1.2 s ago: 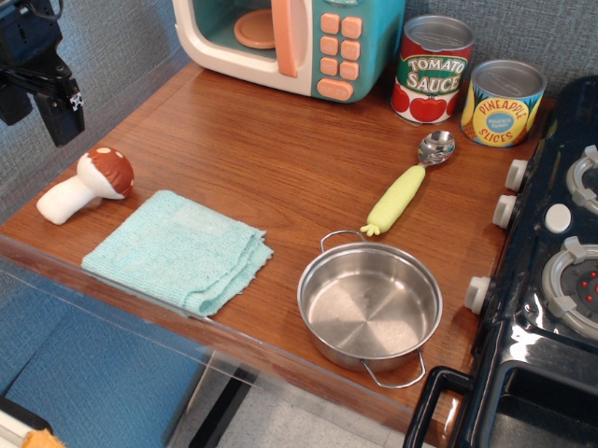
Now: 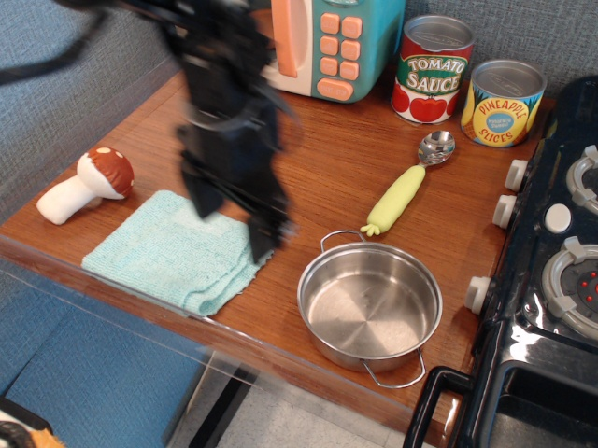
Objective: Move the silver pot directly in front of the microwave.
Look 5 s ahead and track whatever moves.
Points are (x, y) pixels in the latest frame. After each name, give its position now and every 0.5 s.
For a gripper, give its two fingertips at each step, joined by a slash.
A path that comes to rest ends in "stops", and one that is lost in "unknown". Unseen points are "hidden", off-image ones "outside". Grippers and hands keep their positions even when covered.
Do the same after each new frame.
silver pot: (369, 309) (368, 309) (363, 312) (359, 315) (360, 315) (351, 313) (327, 232) (260, 132) (207, 112) (197, 114) (191, 116)
black robot gripper: (205, 215)/(261, 259) (282, 280)/(346, 324) (309, 313)/(376, 357) (284, 301)/(351, 341) (248, 287)/(314, 316) (256, 301)/(296, 326) (254, 228)/(267, 236) (198, 133)/(209, 135) (152, 102)/(171, 107) (141, 80)/(179, 91) (135, 67)/(183, 81)

